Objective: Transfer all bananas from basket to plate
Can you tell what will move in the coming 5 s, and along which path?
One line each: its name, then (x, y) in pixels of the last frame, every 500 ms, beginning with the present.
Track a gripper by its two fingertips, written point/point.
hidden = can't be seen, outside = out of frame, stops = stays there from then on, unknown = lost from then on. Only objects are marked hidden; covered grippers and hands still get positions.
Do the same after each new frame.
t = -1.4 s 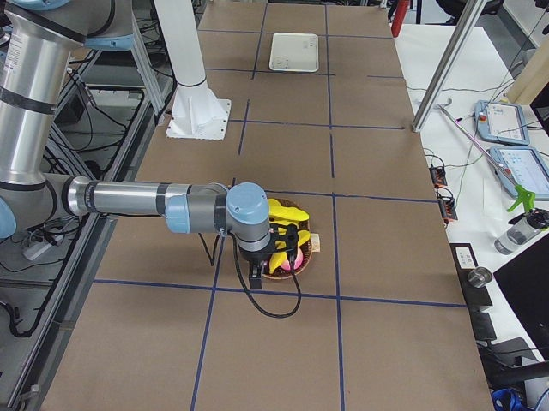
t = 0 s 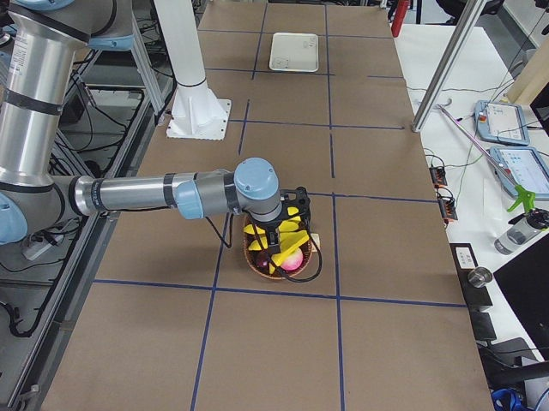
yellow banana: (287, 248) (287, 248) (287, 248) (287, 248) (287, 248) (287, 248) (288, 248) (288, 248) (290, 243) (298, 219) (306, 195)
robot's right gripper: (272, 218)/(276, 247) (280, 215)/(286, 243) (277, 227)/(290, 250) (268, 236)/(288, 254) (264, 245)/(284, 260) (269, 249)/(287, 262) (273, 251)/(289, 263) (275, 255)/(288, 264) (278, 255)/(286, 261) (285, 250)/(293, 257) (291, 217)/(299, 225)

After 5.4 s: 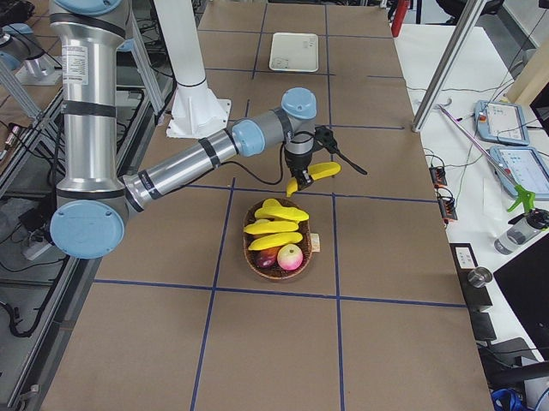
yellow banana: (312, 175) (309, 142) (306, 119) (305, 103) (305, 90) (305, 81) (305, 74) (305, 70) (305, 69) (306, 68) (310, 66)
robot's left gripper: outside/(316, 3) (324, 1)/(321, 9) (322, 23)/(319, 27) (319, 40)/(317, 42) (315, 52)/(315, 50) (310, 63)/(312, 58) (306, 70)/(308, 66) (304, 75)/(307, 71) (305, 77)/(306, 75) stops
robot's right gripper: (295, 184)/(300, 192) (294, 146)/(297, 154) (286, 121)/(288, 129) (288, 104)/(291, 111) (287, 92)/(289, 100) (287, 80)/(288, 88) (287, 74)/(289, 82) (287, 72)/(289, 80) (287, 71)/(288, 79) (287, 71)/(288, 81) (286, 64)/(288, 84)

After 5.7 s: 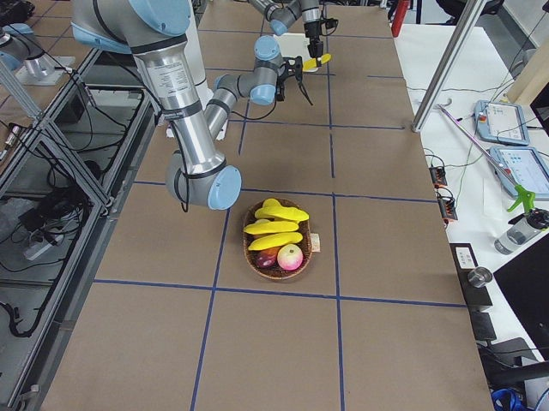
yellow banana: (317, 62) (311, 49) (305, 37) (303, 35) stops
robot's left gripper: (317, 69)/(319, 68) (319, 54)/(322, 55) (307, 41)/(310, 43) (303, 35)/(305, 37) (303, 34)/(305, 37) (304, 35)/(306, 38) (304, 29)/(309, 34) (311, 27)/(314, 30) stops
robot's right gripper: (283, 77)/(283, 97) (282, 95)/(280, 112) (287, 115)/(287, 130) (291, 137)/(295, 153) (290, 144)/(295, 161) (289, 144)/(294, 161) (287, 151)/(293, 168) (276, 167)/(282, 186) (277, 175)/(276, 195) (273, 185)/(270, 204) (268, 200)/(265, 216)

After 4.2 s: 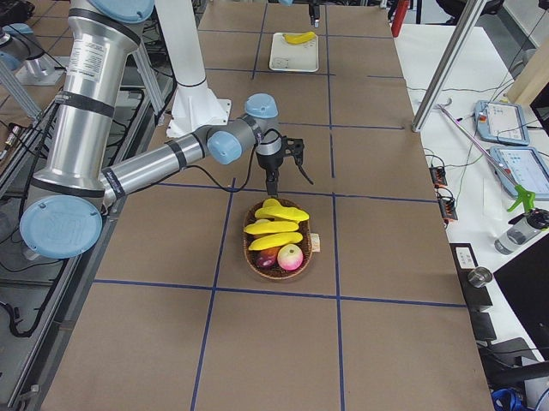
yellow banana: (282, 213) (282, 213) (282, 213) (281, 208) (282, 199) (283, 189) (289, 172) (301, 145) (303, 122) (301, 100) (300, 77)
curved yellow banana: (271, 227) (271, 227) (271, 227) (272, 227) (276, 226) (280, 225) stops
robot's left gripper: (313, 26)/(316, 29) (313, 26)/(316, 29) (313, 26)/(316, 29) (312, 26)/(316, 29) (312, 26)/(315, 28) (312, 25)/(315, 28) (312, 26)/(315, 28) (318, 26)/(319, 27) (324, 34)/(326, 33) (319, 48)/(323, 46) (319, 56)/(324, 52)
robot's right gripper: (276, 179)/(274, 198) (271, 192)/(268, 210) (267, 202)/(264, 217) (266, 207)/(264, 220) (266, 211)/(265, 218) (267, 199)/(267, 206) (272, 178)/(272, 186) (288, 152)/(288, 159) (286, 110)/(286, 117) (283, 88)/(283, 96) (284, 78)/(284, 86)

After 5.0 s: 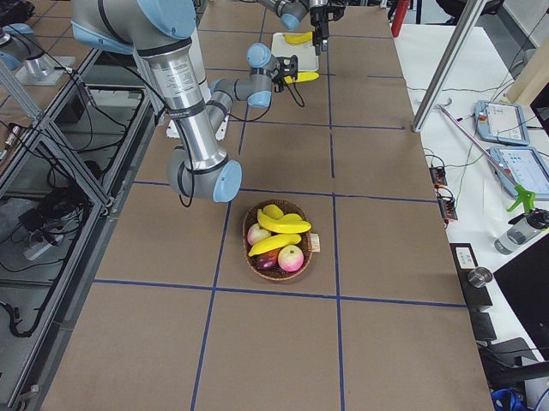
yellow banana: (300, 77) (301, 75) (301, 73) (301, 73) (301, 73) (302, 73) (305, 69) (309, 66) (309, 61) (299, 53) (289, 44)
robot's left gripper: (319, 56)/(324, 52) (312, 67)/(319, 62) (306, 79)/(313, 75) (305, 81)/(311, 79) (305, 81)/(310, 79) (306, 81)/(310, 79) (307, 80)/(309, 78) (309, 78)/(311, 76) (317, 68)/(320, 67) (311, 56)/(314, 58) (301, 45)/(305, 47)
robot's right gripper: (284, 78)/(284, 86) (287, 72)/(287, 80) (287, 72)/(286, 79) (286, 72)/(286, 80) (286, 73)/(285, 80) (286, 73)/(285, 81) (286, 70)/(285, 82) (285, 67)/(283, 87) (286, 79)/(283, 99) (288, 105)/(286, 123) (291, 129)/(293, 147)

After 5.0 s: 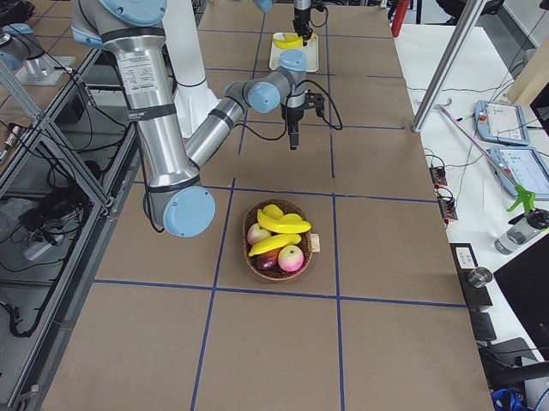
yellow banana: (289, 44) (292, 43) (296, 42) (299, 42) stops
robot's left gripper: (301, 44)/(305, 47) (308, 36)/(312, 39) (311, 38)/(315, 40) (309, 40)/(313, 42) (308, 33)/(316, 36) (311, 22)/(318, 24) (312, 23)/(314, 26) (311, 25)/(313, 28) stops
robot's right gripper: (291, 130)/(293, 147) (290, 140)/(293, 158) (289, 140)/(293, 158) (289, 138)/(293, 156) (289, 137)/(293, 155) (283, 147)/(288, 166) (271, 168)/(274, 188) (273, 189)/(271, 210) (271, 209)/(270, 227) (269, 217)/(268, 234) (268, 223)/(267, 234)

